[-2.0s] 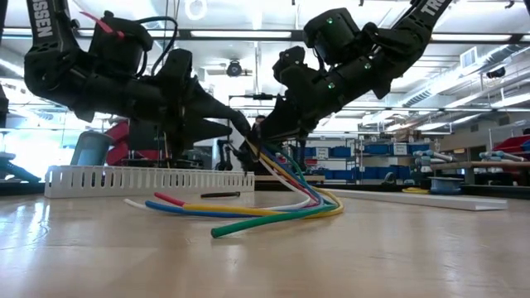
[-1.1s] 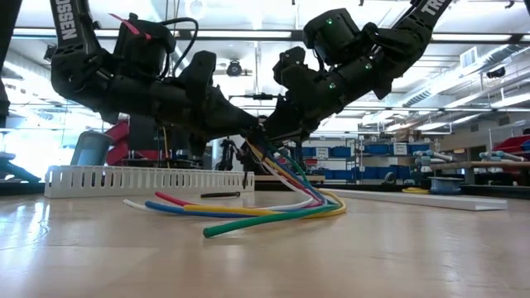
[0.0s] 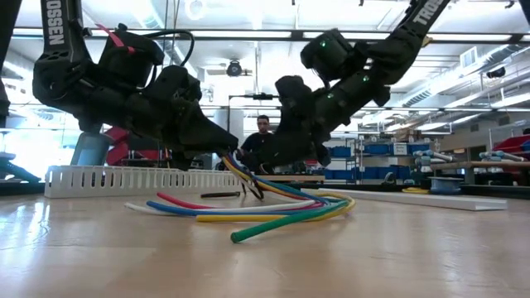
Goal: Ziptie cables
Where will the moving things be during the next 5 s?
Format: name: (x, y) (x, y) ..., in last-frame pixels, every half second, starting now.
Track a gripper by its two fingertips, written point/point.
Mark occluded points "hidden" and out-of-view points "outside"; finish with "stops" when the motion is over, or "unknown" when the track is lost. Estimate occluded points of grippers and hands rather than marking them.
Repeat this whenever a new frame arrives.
multicolored cable bundle: (270, 203) (270, 203) (269, 203) (239, 201) (235, 196) (254, 190) (261, 183) (253, 196) stops
black zip tie: (251, 180) (253, 182) (259, 185) (263, 186) (275, 189) (311, 184) (314, 179) (304, 176) (299, 172) stops
robot's left gripper: (237, 145)/(237, 142) (235, 149)/(235, 146) (235, 150)/(236, 147) (202, 141)/(203, 138) (191, 133)/(192, 130) (203, 131)/(204, 129) (206, 118)/(208, 116) (209, 124)/(211, 116) (246, 124)/(248, 116) (267, 126)/(271, 120) (253, 154)/(252, 158)
robot's right gripper: (262, 153)/(268, 162) (239, 167)/(245, 180) (231, 174)/(232, 175) (243, 185)/(243, 185) (291, 184)/(291, 184) (336, 168)/(336, 168) (349, 149)/(349, 149) (338, 155)/(338, 155) (330, 145)/(330, 145) (322, 136)/(322, 136) (323, 136)/(323, 136)

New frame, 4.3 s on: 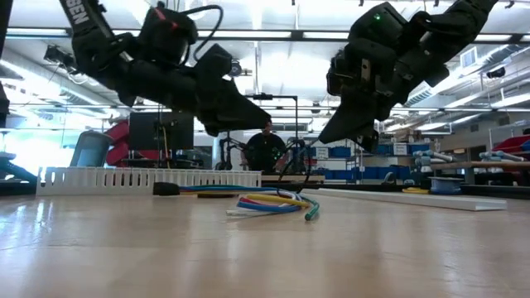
black zip tie: (296, 171) (296, 171) (298, 170) (300, 169) (304, 168) (310, 166) (313, 169) (310, 169) (307, 169) stops
robot's left gripper: (266, 124)/(270, 118) (253, 153)/(254, 153) (252, 159)/(249, 164) (266, 190)/(260, 194) (258, 196)/(257, 197) (247, 195)/(246, 195) (252, 195)/(249, 199) (275, 171)/(271, 171) (291, 169)/(286, 166) (291, 142)/(287, 135) (303, 133)/(301, 124)
robot's right gripper: (321, 136)/(321, 136) (323, 137)/(323, 137) (324, 135)/(324, 135) (323, 134)/(323, 134) (329, 133)/(329, 133) (338, 129)/(338, 129) (337, 129)/(337, 129) (331, 134)/(331, 134) (330, 138)/(330, 138) (329, 140)/(329, 140) (325, 141)/(325, 141)

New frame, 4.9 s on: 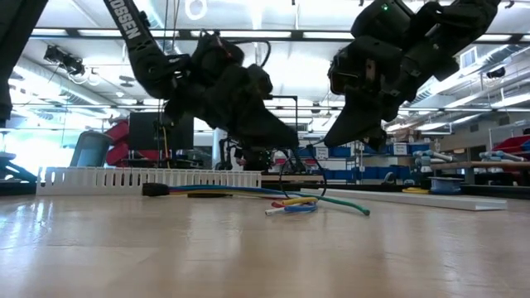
robot's left gripper: (298, 142)/(296, 133) (304, 132)/(302, 123) (312, 139)/(311, 128) (312, 151)/(313, 142) (312, 149)/(312, 147) (308, 154)/(308, 153) (303, 160)/(304, 158) (308, 158)/(309, 157) (310, 149)/(311, 148) (306, 148)/(307, 148) (305, 148)/(307, 148)
robot's right gripper: (326, 141)/(326, 141) (324, 141)/(324, 141) (321, 137)/(321, 137) (320, 139)/(320, 139) (320, 140)/(320, 140) (320, 142)/(320, 142) (334, 115)/(334, 115) (371, 140)/(371, 140) (355, 135)/(355, 135) (316, 138)/(317, 140) (312, 139)/(317, 147)

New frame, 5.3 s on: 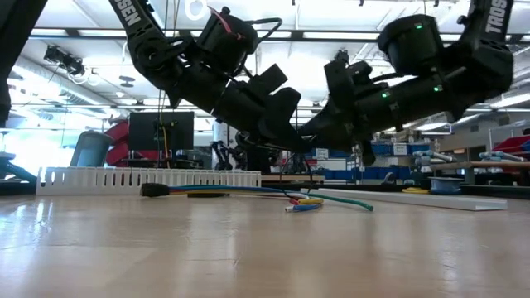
black zip tie: (297, 167) (299, 168) (303, 167) (310, 162) (317, 157) (329, 174) (326, 172) (324, 166) (323, 168) (319, 173) (316, 177)
black zip tie: (208, 195) (208, 195) (209, 195) (213, 195) (217, 195) stops
robot's left gripper: (306, 148)/(307, 148) (304, 152)/(305, 152) (295, 162)/(297, 161) (294, 162)/(297, 162) (304, 189)/(306, 189) (308, 181)/(314, 180) (304, 139)/(310, 137) (252, 133)/(258, 132) (230, 155)/(236, 154) (229, 156)/(235, 155) (223, 164)/(229, 164)
robot's right gripper: (297, 133)/(303, 141) (301, 147)/(301, 147) (313, 139)/(313, 139) (338, 103)/(338, 103) (344, 94)/(344, 94) (347, 120)/(349, 122) (353, 134)/(359, 138) (340, 124)/(345, 129) (330, 112)/(335, 114) (300, 157)/(304, 160) (274, 163)/(279, 168)

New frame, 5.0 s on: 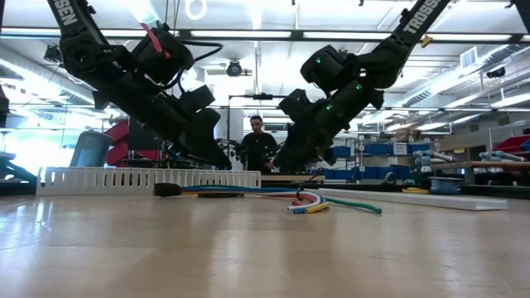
robot's left gripper: (223, 164)/(229, 164) (238, 165)/(245, 165) (250, 191)/(259, 192) (250, 190)/(250, 190) (241, 158)/(242, 158) (252, 180)/(257, 178) (281, 159)/(287, 154) (246, 173)/(251, 172) (244, 182)/(248, 182) (242, 189)/(250, 188) (245, 199)/(246, 199)
robot's right gripper: (274, 163)/(279, 168) (279, 168)/(284, 172) (287, 173)/(291, 177) (286, 172)/(290, 177) (286, 173)/(290, 177) (290, 177)/(294, 181) (294, 180)/(297, 184) stops

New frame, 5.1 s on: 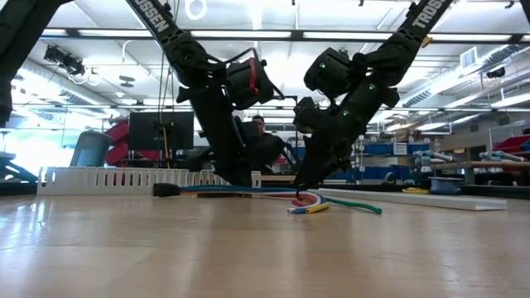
multicolored cable bundle: (269, 195) (267, 195) (265, 196) (264, 196) (264, 196) (264, 196) (265, 196) (288, 197) (325, 198) (339, 195) (331, 191)
black zip tie: (310, 184) (309, 182) (308, 179) (309, 177) (312, 175) (314, 174) (314, 174) (334, 174) (376, 176) (398, 175) (373, 180)
black zip tie: (220, 195) (218, 172) (218, 142) (204, 130) (180, 129) (162, 128) (163, 127) (172, 126) (199, 138) (230, 145) (249, 141)
robot's left gripper: (245, 198)/(245, 198) (238, 167)/(238, 167) (226, 128)/(227, 128) (217, 126)/(217, 126) (198, 123)/(198, 123) (179, 116)/(179, 116) (178, 115)/(178, 115) (187, 114)/(187, 114) (213, 124)/(213, 124) (245, 132)/(245, 132) (262, 131)/(262, 129)
robot's right gripper: (295, 183)/(299, 186) (286, 175)/(289, 179) (280, 167)/(282, 172) (258, 137)/(258, 142) (209, 159)/(209, 160) (173, 176)/(174, 171) (202, 203)/(202, 201) (223, 204)/(223, 204) (264, 194)/(264, 194) (268, 183)/(268, 183) (252, 169)/(252, 169)

